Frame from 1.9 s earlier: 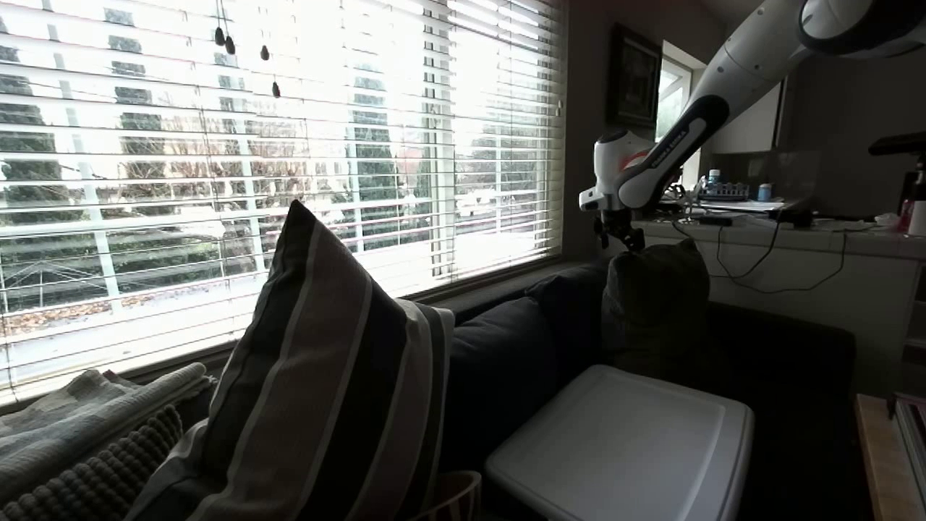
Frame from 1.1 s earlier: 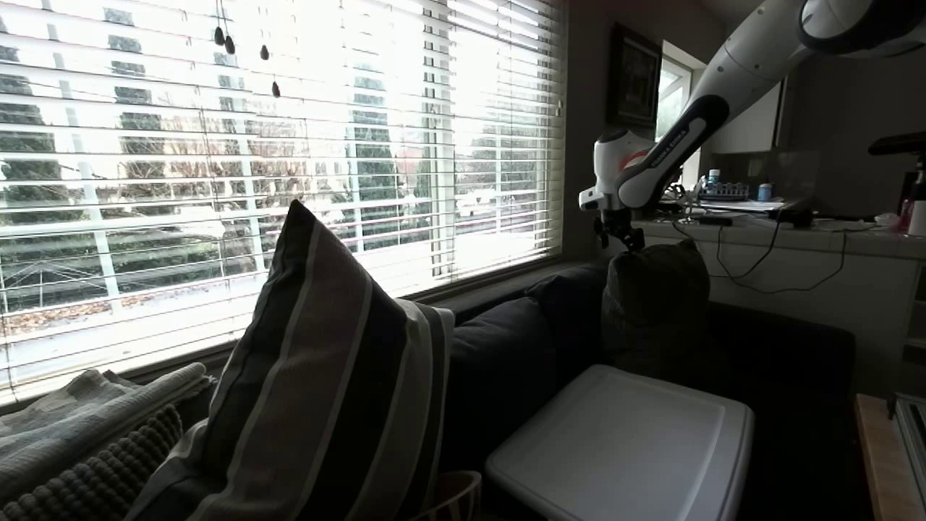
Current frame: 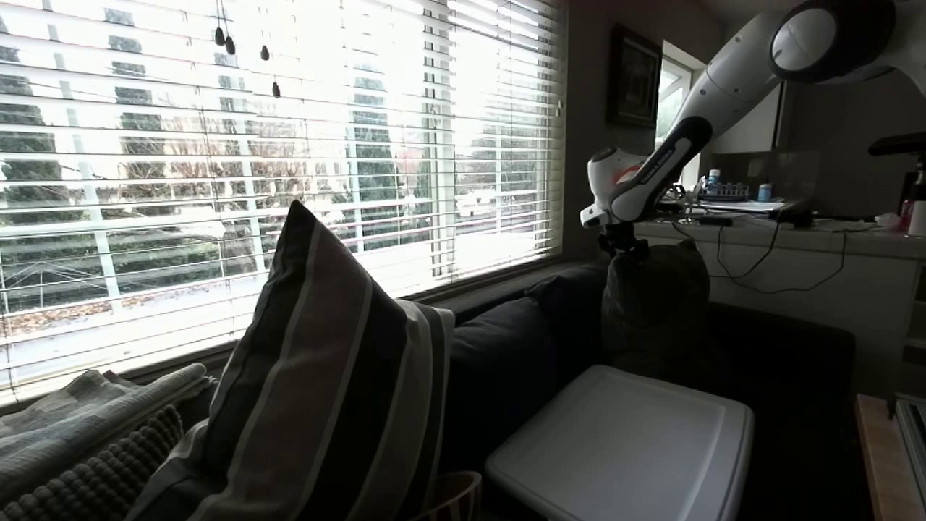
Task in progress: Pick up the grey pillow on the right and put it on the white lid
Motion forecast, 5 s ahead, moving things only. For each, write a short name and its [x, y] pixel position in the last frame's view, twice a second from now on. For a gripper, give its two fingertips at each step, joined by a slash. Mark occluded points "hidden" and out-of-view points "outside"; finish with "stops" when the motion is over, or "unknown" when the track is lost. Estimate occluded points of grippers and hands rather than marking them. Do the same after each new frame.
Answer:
grey ribbed pillow: [660, 333] [660, 333] [660, 331] [665, 320] [676, 301] [689, 277] [699, 255] [680, 259] [671, 266] [665, 274] [663, 274]
gripper: [617, 261]/[640, 268] [623, 269]/[631, 272] [631, 267]/[634, 267] [650, 231]/[652, 232] [676, 202]/[677, 203] [706, 148]/[707, 150] [702, 119]/[702, 121] [657, 124]/[659, 126] [627, 144]/[630, 145] [629, 162]/[632, 163] [629, 162]/[632, 163]

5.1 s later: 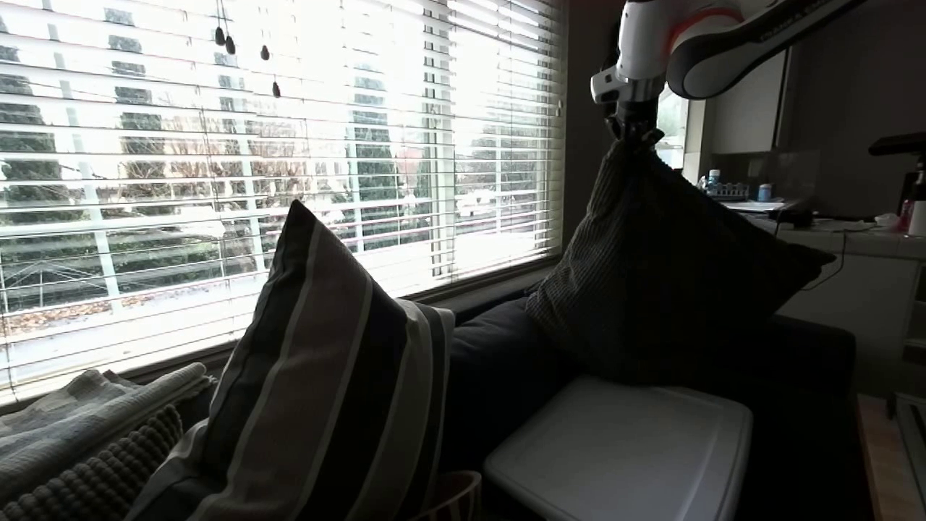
grey ribbed pillow: [663, 274] [658, 243] [638, 240] [632, 266] [616, 289] [570, 342] [558, 356] stops
gripper: [628, 155]/[630, 157] [632, 108]/[634, 110] [636, 90]/[640, 91] [619, 110]/[623, 110] [579, 134]/[582, 134] [541, 133]/[563, 135] [536, 133]/[573, 135] [548, 157]/[579, 166] [579, 167]/[604, 178] [627, 177]/[648, 179] [657, 169]/[669, 171]

